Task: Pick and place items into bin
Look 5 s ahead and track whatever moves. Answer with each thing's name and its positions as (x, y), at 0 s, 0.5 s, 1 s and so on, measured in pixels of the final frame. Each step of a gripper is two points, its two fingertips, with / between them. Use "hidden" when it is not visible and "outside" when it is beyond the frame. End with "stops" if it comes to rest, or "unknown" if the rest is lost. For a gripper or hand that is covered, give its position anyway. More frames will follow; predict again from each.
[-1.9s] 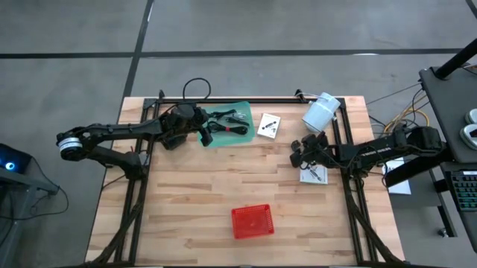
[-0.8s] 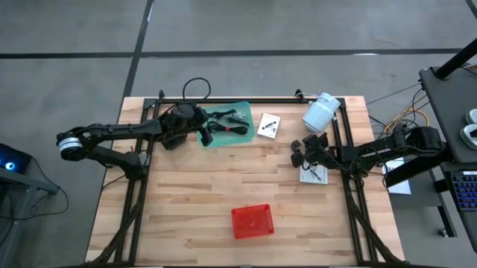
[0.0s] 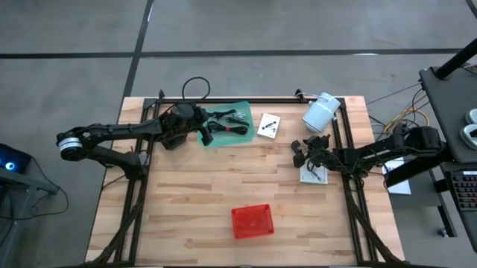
small black adapter: (296, 146) (296, 146) (296, 146) (295, 146) (290, 149) (282, 154) (274, 154) (266, 142) stops
robot's left gripper: (215, 115)/(219, 123) (215, 115)/(219, 123) (215, 115)/(219, 123) (215, 115)/(219, 123) (215, 115)/(219, 123) (215, 116)/(219, 123) (215, 117)/(219, 125) (215, 117)/(219, 124) (229, 124)/(230, 132) (245, 133)/(244, 142) (256, 138)/(254, 148)
robot's right gripper: (292, 146)/(302, 140) (290, 149)/(299, 142) (290, 148)/(298, 143) (292, 147)/(296, 144) (284, 149)/(287, 146) (276, 161)/(276, 155) (273, 157)/(273, 151) (264, 144)/(264, 138) stops

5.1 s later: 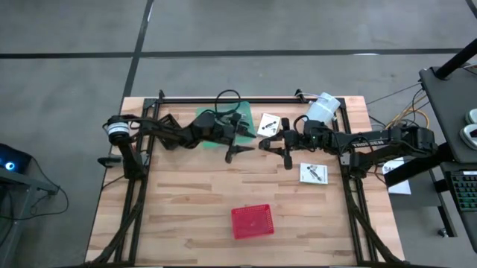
small black adapter: (265, 144) (265, 144) (265, 144) (265, 144) (265, 142) (265, 142) (266, 140) (263, 140) (259, 141) (248, 135) (230, 128)
robot's left gripper: (257, 138)/(255, 148) (259, 134)/(256, 149) (265, 132)/(263, 147) (266, 134)/(264, 148) (266, 136)/(265, 145) (266, 137)/(265, 143) (266, 136)/(265, 142) (265, 136)/(264, 143) (259, 137)/(258, 143) (251, 135)/(250, 141) (231, 124)/(233, 129)
robot's right gripper: (264, 148)/(263, 142) (263, 148)/(263, 141) (264, 148)/(263, 141) (264, 148)/(263, 141) (264, 147)/(263, 141) (264, 148)/(264, 141) (264, 149)/(264, 136) (264, 147)/(264, 135) (264, 146)/(265, 133) (267, 146)/(268, 134) (270, 135)/(275, 124)

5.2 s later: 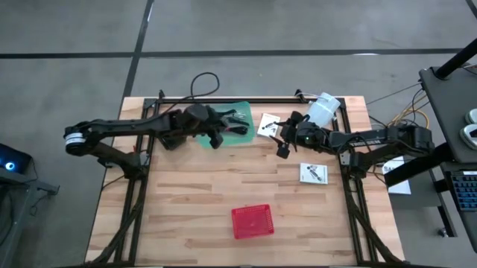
small black adapter: (222, 125) (203, 128) (186, 132) (174, 136) (171, 136) hidden hidden hidden hidden hidden hidden
robot's left gripper: (222, 122)/(225, 126) (201, 123)/(206, 126) (185, 126)/(190, 128) (175, 129)/(180, 131) (173, 132)/(178, 134) (171, 131)/(180, 135) (194, 121)/(202, 127) (234, 124)/(235, 134) (237, 127)/(238, 137) (236, 128)/(237, 138) (235, 130)/(236, 139)
robot's right gripper: (270, 135)/(274, 124) (269, 134)/(273, 124) (269, 134)/(273, 124) (268, 134)/(273, 124) (268, 134)/(272, 123) (268, 134)/(272, 123) (268, 134)/(272, 123) (268, 134)/(272, 123) (271, 136)/(275, 126) (302, 149)/(305, 140) (308, 162)/(310, 152)

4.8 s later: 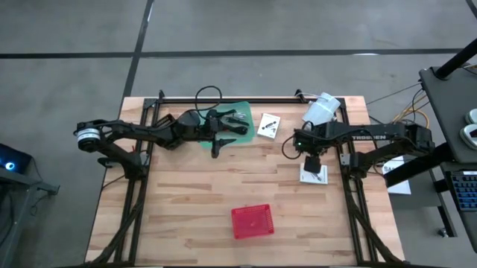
robot's right gripper: (309, 159)/(311, 150) (308, 164)/(309, 155) (303, 166)/(304, 157) (274, 165)/(272, 155) (296, 157)/(296, 147) (298, 158)/(298, 148) (290, 156)/(294, 148) (306, 157)/(313, 152) (318, 170)/(324, 165) (311, 167)/(316, 161) (316, 171)/(320, 164)

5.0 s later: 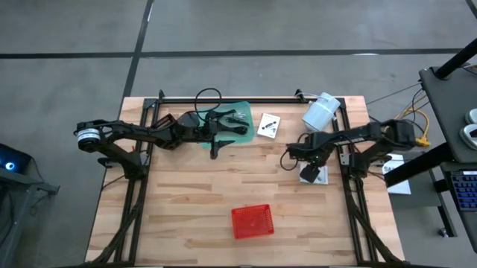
white box with cable picture: (314, 173) (312, 174) (310, 174) (299, 171) (285, 173) (271, 181) (262, 200) (258, 210) (257, 213) (257, 216) (257, 219)
robot's right gripper: (316, 171)/(320, 164) (312, 171)/(314, 164) (312, 170)/(313, 167) (304, 166)/(304, 166) (288, 162)/(288, 162) (270, 174)/(270, 174) (261, 192)/(261, 192) (257, 201)/(257, 201) (254, 203)/(254, 203) (257, 208)/(257, 208) (256, 211)/(256, 211)

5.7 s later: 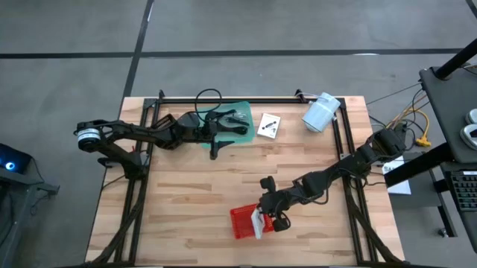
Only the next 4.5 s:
white box with cable picture: (258, 223) (251, 220) stops
robot's right gripper: (257, 212)/(256, 209) (258, 212)/(256, 207) (259, 193)/(258, 187) (263, 163)/(263, 152) (275, 144)/(270, 134) (278, 136)/(272, 128) (281, 135)/(275, 129) (280, 136)/(275, 132) (275, 143)/(274, 142) (270, 144)/(270, 144)

